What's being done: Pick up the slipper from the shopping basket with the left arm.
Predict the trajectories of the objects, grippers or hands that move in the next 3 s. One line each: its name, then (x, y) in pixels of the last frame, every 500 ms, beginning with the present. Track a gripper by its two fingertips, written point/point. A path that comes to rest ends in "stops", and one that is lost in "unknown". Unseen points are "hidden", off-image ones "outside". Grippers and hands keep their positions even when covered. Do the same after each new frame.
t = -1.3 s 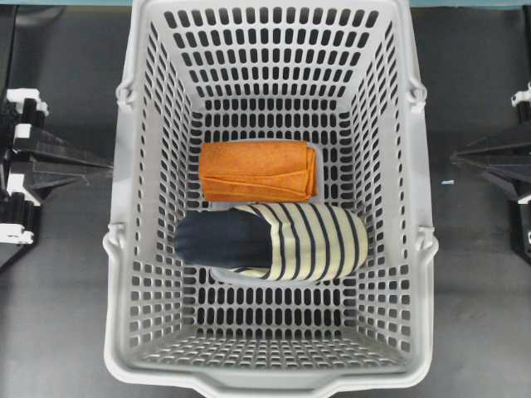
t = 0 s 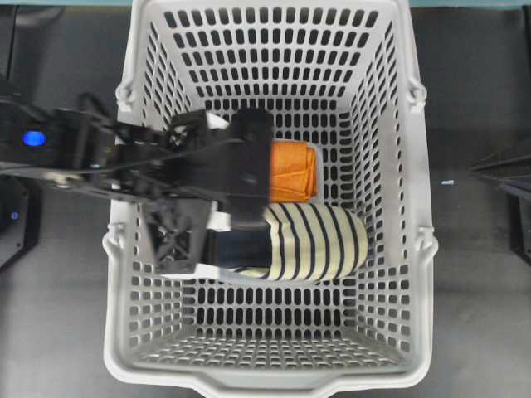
left gripper: (212, 158)/(189, 255) (247, 170)/(239, 267) (269, 183)/(269, 278) (270, 195)/(270, 279) (271, 207)/(267, 270) (279, 203)/(271, 262) (287, 200)/(275, 255)
right gripper: (470, 167)/(470, 172) (475, 151)/(480, 189) (479, 143)/(487, 199) stops

